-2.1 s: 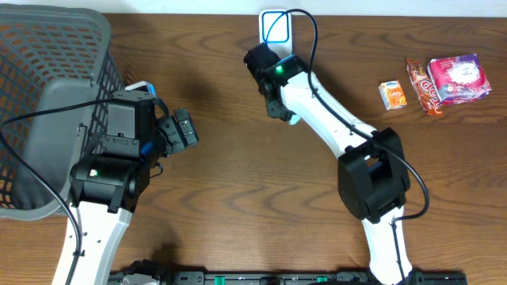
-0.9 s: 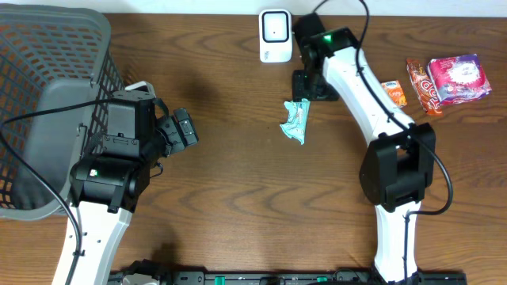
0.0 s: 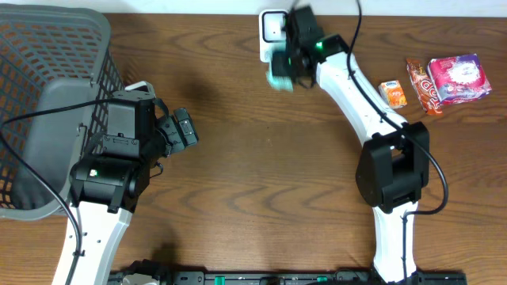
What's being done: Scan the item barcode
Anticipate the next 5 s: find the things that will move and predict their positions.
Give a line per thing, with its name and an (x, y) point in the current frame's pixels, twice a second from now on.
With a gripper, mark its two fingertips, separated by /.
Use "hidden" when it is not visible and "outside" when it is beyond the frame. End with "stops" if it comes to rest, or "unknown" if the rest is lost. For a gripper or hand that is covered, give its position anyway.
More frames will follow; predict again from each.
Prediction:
teal snack packet: (280, 72) (326, 59) (376, 51) (412, 85) (412, 92) stops
robot's right gripper: (279, 59)/(280, 59) (280, 16)/(281, 16) (389, 51)/(390, 52) (407, 75)/(428, 78) (410, 52)/(452, 68) (352, 115)/(396, 122) (345, 138)/(386, 143) (345, 138)/(386, 143) (345, 138)/(386, 143) (347, 137)/(389, 142) (381, 148)/(429, 154)

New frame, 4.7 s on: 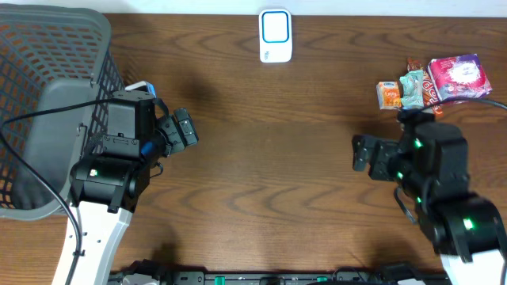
robot's left gripper: (148, 130)/(189, 118) (148, 130)/(189, 118) (148, 130)/(189, 118) (148, 130)/(189, 118) (148, 130)/(189, 118) (148, 130)/(189, 118) (148, 130)/(189, 118) (148, 130)/(189, 118) (147, 130)/(188, 118) (147, 144)/(188, 140) (144, 157)/(186, 159)
robot's right gripper: (354, 137)/(398, 142) (390, 146)/(439, 153) (371, 162)/(416, 159) (372, 157)/(417, 153) (365, 158)/(409, 154) (365, 162)/(408, 160) stops

